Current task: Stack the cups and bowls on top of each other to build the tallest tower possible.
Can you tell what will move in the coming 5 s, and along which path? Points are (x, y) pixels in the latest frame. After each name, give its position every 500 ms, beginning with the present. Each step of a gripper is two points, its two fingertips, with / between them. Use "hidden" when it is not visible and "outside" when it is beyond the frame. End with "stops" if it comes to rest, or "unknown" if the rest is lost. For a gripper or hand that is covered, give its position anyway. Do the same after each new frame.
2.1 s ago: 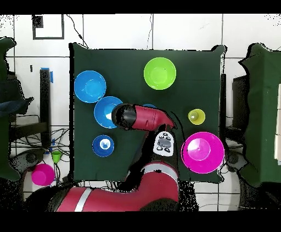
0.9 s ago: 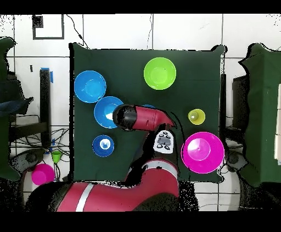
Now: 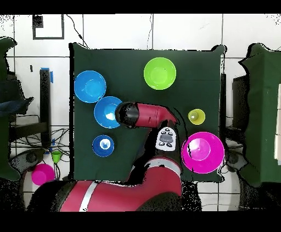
gripper: (141, 113)/(141, 113) (141, 113)/(141, 113) (141, 114)/(141, 114) (137, 112)/(144, 115) (137, 112)/(144, 115) (137, 111)/(144, 115) (137, 106)/(144, 110) (137, 100)/(145, 104) (135, 99)/(143, 103) (118, 111)/(126, 114) (103, 125)/(111, 129)

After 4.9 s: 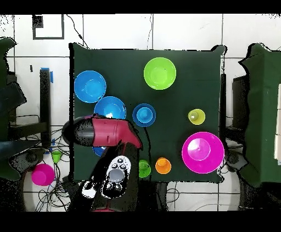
small dark blue bowl: (103, 146) hidden hidden (103, 146) (103, 146) (103, 146) (105, 147) (106, 148) (108, 149) (109, 150) (112, 148)
gripper: (107, 119)/(115, 123) (100, 131)/(107, 136) (102, 134)/(109, 140) (101, 135)/(108, 140) (93, 139)/(99, 144) (94, 139)/(100, 145) (98, 140)/(103, 145) (100, 140)/(105, 146) (104, 140)/(105, 141) (105, 141)/(105, 141) (108, 142)/(108, 142)

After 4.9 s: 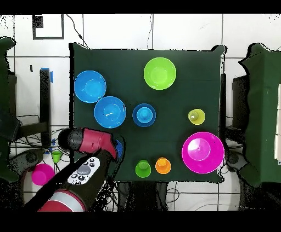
small dark blue bowl: (112, 149) (115, 144) (118, 129) (125, 115) (137, 105) (144, 103) (147, 101) (144, 102) (143, 103) stops
gripper: (107, 142)/(107, 142) (109, 137)/(109, 137) (113, 119)/(113, 119) (119, 108)/(119, 108) (132, 99)/(132, 99) (142, 95)/(142, 95) (138, 95)/(138, 95) (135, 95)/(135, 95) (135, 97)/(135, 97) stops

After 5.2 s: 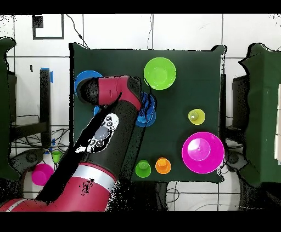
small dark blue bowl: (144, 104) (144, 105) (144, 109) (145, 112) (145, 113) (145, 115) (145, 115) (145, 115) stops
gripper: (136, 97)/(136, 97) (136, 98)/(136, 98) (137, 103)/(137, 103) (137, 106)/(137, 106) (138, 107)/(138, 107) (138, 109)/(138, 109) (139, 110)/(139, 110) (138, 110)/(138, 110) (138, 110)/(138, 110) (138, 109)/(138, 109) (138, 107)/(138, 107)

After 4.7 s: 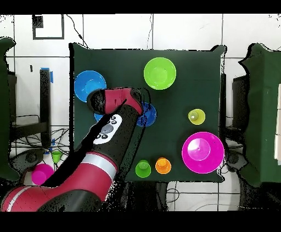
gripper: (138, 108)/(138, 108) (139, 107)/(139, 107) (136, 106)/(142, 110) (138, 108)/(144, 112) (137, 110)/(144, 114) (137, 108)/(143, 112) (138, 106)/(144, 111) (136, 103)/(143, 108) (134, 102)/(141, 107) (141, 99)/(148, 104) (144, 89)/(152, 92)

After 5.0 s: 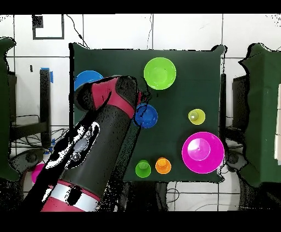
gripper: (144, 89)/(152, 92) (139, 78)/(147, 82) (136, 77)/(144, 81) (129, 77)/(137, 81) (130, 78)/(138, 81) (136, 75)/(144, 78) (138, 74)/(146, 77) (135, 66)/(143, 68) (133, 62)/(141, 63) (134, 66)/(142, 67) (135, 66)/(143, 67)

